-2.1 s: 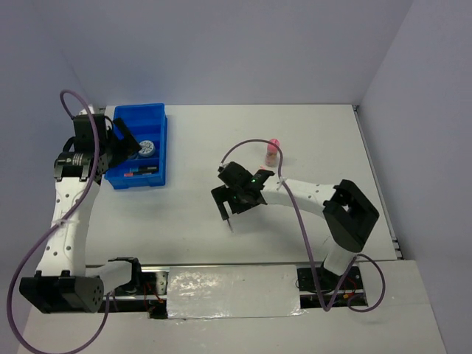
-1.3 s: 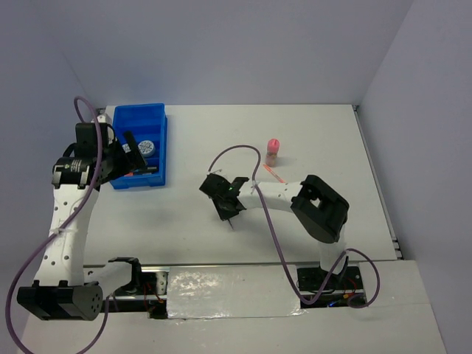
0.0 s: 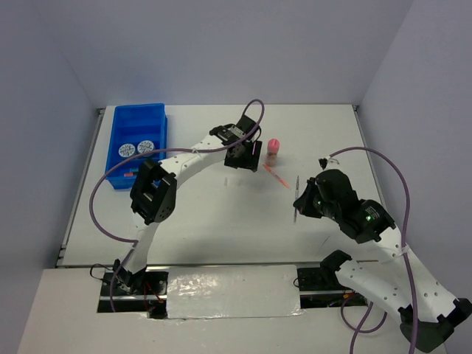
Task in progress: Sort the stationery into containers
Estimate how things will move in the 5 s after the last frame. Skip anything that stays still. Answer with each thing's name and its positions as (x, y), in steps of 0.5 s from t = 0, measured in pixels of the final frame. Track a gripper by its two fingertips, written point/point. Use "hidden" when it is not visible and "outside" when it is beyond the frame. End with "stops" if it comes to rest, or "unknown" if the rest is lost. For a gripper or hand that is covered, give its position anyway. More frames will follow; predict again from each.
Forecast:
dark blue and clear pen: (296, 199) (296, 200) (293, 198) (292, 198) (285, 195) (263, 185) (237, 182) (236, 173) (237, 170) stops
clear pen cap: (240, 181) (240, 181) (240, 181) (240, 181) (239, 165) (238, 119) (234, 122) (230, 127) (230, 131) stops
robot's left gripper: (236, 167)/(254, 170) (232, 178)/(245, 182) (234, 182)/(244, 185) (236, 180)/(244, 183) (242, 182)/(242, 182) (239, 113)/(239, 113) (233, 122)/(233, 122) (229, 124)/(229, 124) (230, 128)/(230, 128) stops
robot's right gripper: (297, 204)/(297, 204) (297, 204)/(297, 204) (294, 203)/(294, 203) (294, 203)/(294, 203) (290, 200)/(290, 200) (264, 189)/(264, 189) (237, 185)/(237, 185) (237, 177)/(237, 177) stops

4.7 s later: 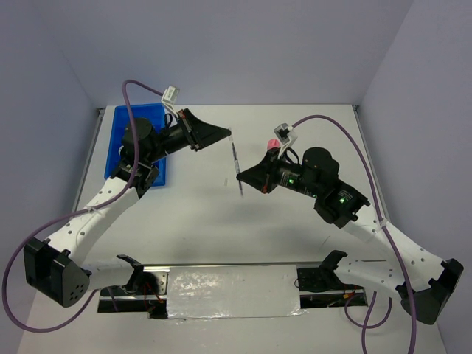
dark blue and clear pen: (237, 170) (236, 168) (235, 168) (235, 168) (236, 169) (236, 170) (235, 169) (235, 168) (235, 166) (233, 159) (234, 155)
robot's right gripper: (238, 174)/(238, 174) (237, 173)/(237, 173) (236, 172)/(236, 172) (236, 173)/(236, 173) (238, 175)/(238, 175) (237, 174)/(237, 174) (237, 174)/(237, 174) (236, 174)/(236, 174) (237, 172)/(237, 172) (234, 164)/(234, 164) (236, 160)/(236, 160)

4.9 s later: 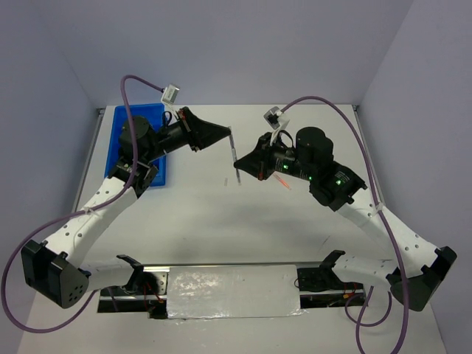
dark blue and clear pen: (235, 156) (233, 145) (232, 145) (235, 152) (236, 152) (237, 153) (235, 150) (227, 139) (232, 138) (235, 141) (233, 146)
clear pen cap: (230, 133) (228, 121) (229, 120) (233, 127) (234, 128) hidden hidden hidden hidden (234, 117) (232, 122)
robot's left gripper: (230, 131)/(230, 132) (232, 139)/(234, 141) (234, 139)/(235, 139) (238, 146)/(238, 147) (235, 126)/(237, 137) (238, 125)/(239, 128) (237, 127)/(238, 128) (226, 110)/(227, 111) (235, 121)/(247, 133) (237, 133)/(243, 140) (223, 123)/(229, 129)
robot's right gripper: (236, 161)/(236, 161) (235, 151)/(235, 151) (232, 152)/(232, 152) (224, 158)/(224, 157) (223, 159)/(224, 157) (224, 162)/(225, 160) (224, 157)/(225, 156) (215, 141)/(216, 139) (219, 146)/(220, 144) (223, 150)/(224, 148) (220, 155)/(221, 153)

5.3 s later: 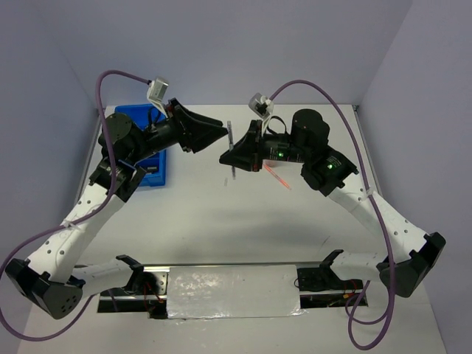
dark blue and clear pen: (232, 150) (226, 146) (184, 136) (147, 127) (143, 117) hidden hidden hidden hidden hidden hidden
clear pen cap: (229, 127) (224, 122) (189, 128) (159, 131) (155, 119) hidden hidden hidden hidden hidden hidden
robot's left gripper: (222, 122)/(227, 129) (229, 132)/(232, 138) (227, 125)/(228, 125) (134, 125)/(134, 124) (127, 115)/(127, 114) (122, 126)/(122, 123) (122, 135)/(125, 114) (108, 104)/(124, 83) (138, 154)/(162, 144) (142, 150)/(165, 142) (142, 150)/(166, 142)
robot's right gripper: (220, 158)/(221, 156) (215, 155)/(216, 153) (210, 162)/(221, 145) (247, 157)/(268, 150) (249, 167)/(270, 159) (248, 172)/(268, 164) (252, 165)/(273, 158) (273, 173)/(294, 168) (275, 182)/(289, 176) (273, 180)/(286, 173) (272, 177)/(276, 175)

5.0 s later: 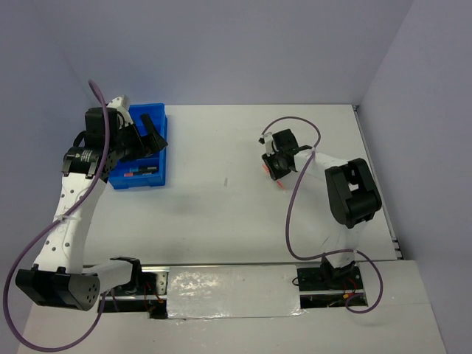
orange pen: (274, 177) (270, 180) (267, 182) (263, 185) (259, 188) (255, 192) (251, 195) (249, 196) (250, 195) (249, 195) (246, 196)
robot's right gripper: (272, 177)/(276, 175) (266, 180)/(272, 177) (261, 190)/(274, 183) (259, 184)/(274, 175) (259, 188)/(270, 181) (257, 188)/(269, 182) (258, 182)/(271, 176) (257, 180)/(270, 174) (240, 190)/(249, 183) (245, 197)/(253, 191) (244, 201)/(252, 196)

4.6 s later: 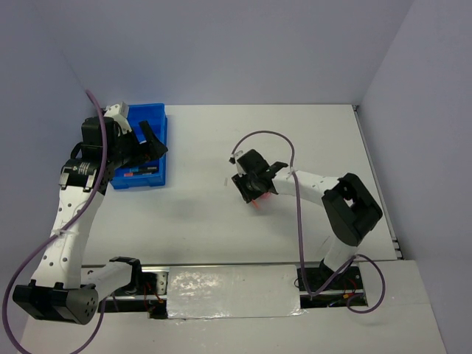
clear pen cap: (226, 181) (226, 181) (226, 181) (226, 181) (226, 181) (225, 181) (223, 181) (220, 179) (211, 136) (210, 124) (211, 127)
orange pen: (249, 195) (245, 196) (239, 201) (264, 188) (281, 180) (279, 183) (278, 184) (266, 191) (241, 182) (228, 171) (224, 166)
robot's left gripper: (143, 155)/(166, 148) (143, 155)/(166, 148) (146, 157)/(169, 149) (199, 178)/(219, 176) (216, 176)/(231, 176) (217, 181)/(228, 181) (218, 181)/(226, 182) (223, 180)/(223, 180) (208, 124)/(208, 124) stops
robot's right gripper: (245, 199)/(253, 193) (244, 201)/(251, 196) (241, 201)/(241, 201) (272, 160)/(272, 160) (284, 183)/(284, 183) (282, 184)/(282, 184) (280, 186)/(280, 186) (271, 190)/(271, 190) (243, 184)/(243, 184) (226, 171)/(226, 171) (224, 167)/(224, 167)

